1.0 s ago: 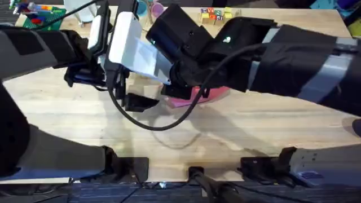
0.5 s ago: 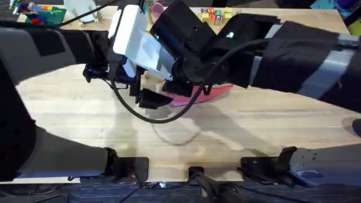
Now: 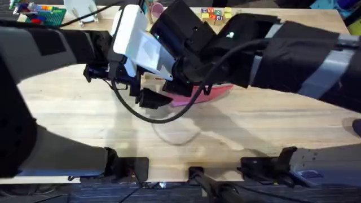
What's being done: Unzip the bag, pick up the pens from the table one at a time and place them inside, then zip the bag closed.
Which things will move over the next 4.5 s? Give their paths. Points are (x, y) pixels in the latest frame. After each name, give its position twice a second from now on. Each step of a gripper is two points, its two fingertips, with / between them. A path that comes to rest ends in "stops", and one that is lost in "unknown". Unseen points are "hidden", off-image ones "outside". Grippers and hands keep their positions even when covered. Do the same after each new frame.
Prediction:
robot's left gripper: (170, 76)/(172, 97) (172, 76)/(174, 96) (175, 84)/(175, 84) (175, 83)/(175, 83) (176, 82)/(176, 82) (176, 82)/(176, 82) (176, 82)/(176, 82) (175, 83)/(175, 83) (175, 83)/(175, 83) (175, 74)/(176, 93)
robot's right gripper: (168, 80)/(168, 80) (168, 80)/(168, 80) (169, 77)/(169, 77) (181, 70)/(181, 70) (205, 63)/(205, 63) (233, 56)/(233, 56) (240, 67)/(240, 66) (244, 71)/(244, 71) (239, 54)/(264, 39) (237, 58)/(262, 42)

